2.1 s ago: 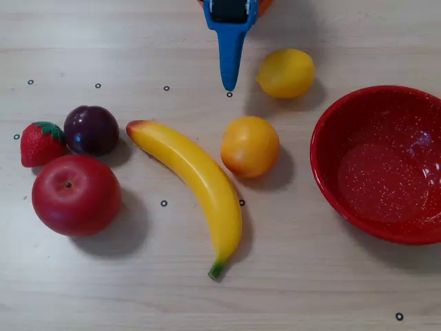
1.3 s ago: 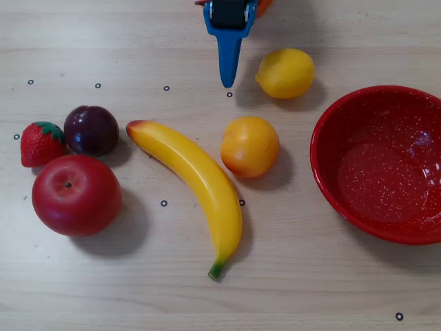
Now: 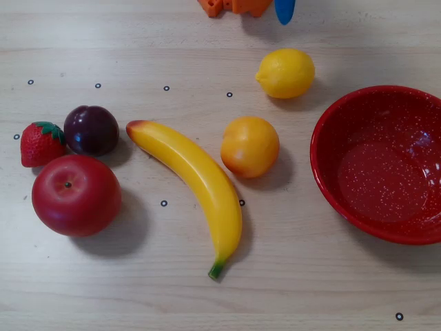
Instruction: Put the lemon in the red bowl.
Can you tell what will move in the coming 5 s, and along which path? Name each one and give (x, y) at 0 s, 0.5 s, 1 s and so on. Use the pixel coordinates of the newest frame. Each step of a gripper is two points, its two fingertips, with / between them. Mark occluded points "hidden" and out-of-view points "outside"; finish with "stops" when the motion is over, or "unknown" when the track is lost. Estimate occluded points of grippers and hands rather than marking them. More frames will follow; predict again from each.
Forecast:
blue robot gripper: (285, 24)/(283, 22) (285, 24)/(285, 20) (293, 56)/(289, 10) (304, 79)/(287, 8) (306, 103)/(289, 25) (301, 125)/(289, 42) (295, 135)/(288, 48) (285, 134)/(283, 48) (277, 130)/(282, 48) (278, 132)/(282, 48) (282, 138)/(280, 47)

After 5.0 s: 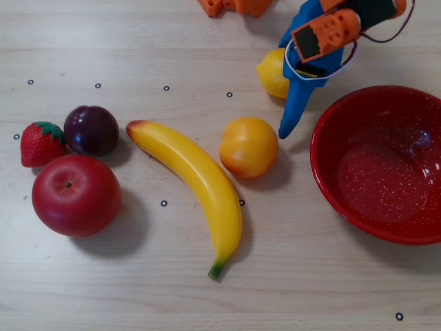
yellow lemon: (287, 73) (287, 73) (287, 73) (286, 73) (285, 68) (286, 61) (289, 54) (322, 52) (381, 62) (431, 112) (403, 153)
blue robot gripper: (282, 138)/(280, 47) (287, 135)/(283, 47) (280, 127)/(283, 46) (276, 119)/(283, 46) (273, 106)/(283, 45) (273, 95)/(284, 41) (276, 89)/(288, 35) (315, 90)/(318, 40) (390, 98)/(368, 58) (440, 135)/(402, 105) (435, 173)/(378, 142)

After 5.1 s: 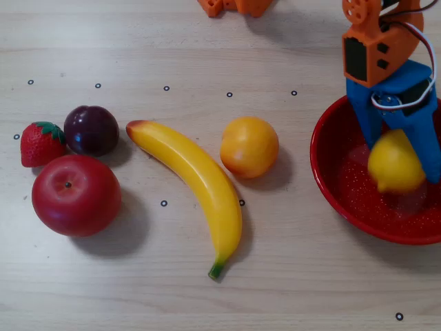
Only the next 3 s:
yellow lemon: (398, 161) (424, 183) (425, 179) stops
blue robot gripper: (434, 181)/(373, 149) (396, 117)/(382, 107) (267, 40)/(265, 37) (224, 57)/(224, 54) (223, 69)/(223, 66) (223, 82)/(223, 79) (223, 90)/(223, 86)

